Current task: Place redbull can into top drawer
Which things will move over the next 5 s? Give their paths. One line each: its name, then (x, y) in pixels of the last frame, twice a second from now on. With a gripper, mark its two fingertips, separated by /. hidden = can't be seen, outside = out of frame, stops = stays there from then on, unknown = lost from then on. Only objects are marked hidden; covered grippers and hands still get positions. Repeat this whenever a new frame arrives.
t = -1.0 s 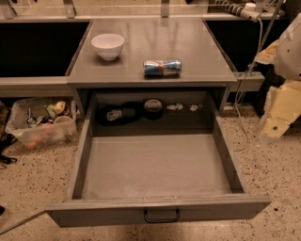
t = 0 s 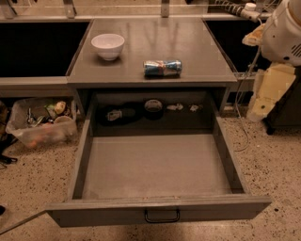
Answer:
blue and silver Red Bull can: (163, 68) (163, 68) (163, 68) (163, 68) (163, 68) (163, 68) (163, 68) (163, 68) (163, 68) (164, 68) (170, 66)
robot gripper: (253, 118)/(244, 41) (232, 94)/(222, 25) (207, 78)/(198, 16) (202, 77)/(193, 17) (194, 76)/(182, 20) (176, 80)/(166, 27) (164, 82)/(158, 35) (157, 84)/(155, 44) (152, 80)/(151, 56) (153, 78)/(153, 58) (157, 74)/(157, 54)

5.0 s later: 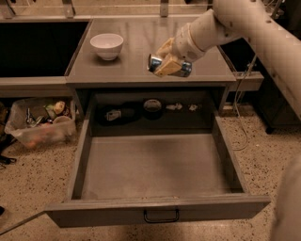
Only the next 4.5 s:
blue and silver Red Bull can: (170, 66) (164, 82) (153, 118) (154, 121) (158, 135) (160, 150) (158, 159) (159, 162) (161, 161) (162, 160)
robot gripper: (157, 74)/(157, 54) (149, 90)/(149, 69) (139, 125)/(140, 105) (140, 129)/(141, 108) (144, 143)/(145, 122) (146, 157)/(148, 136) (144, 165)/(147, 145) (145, 168)/(149, 149) (148, 167)/(151, 148) (148, 166)/(152, 147)

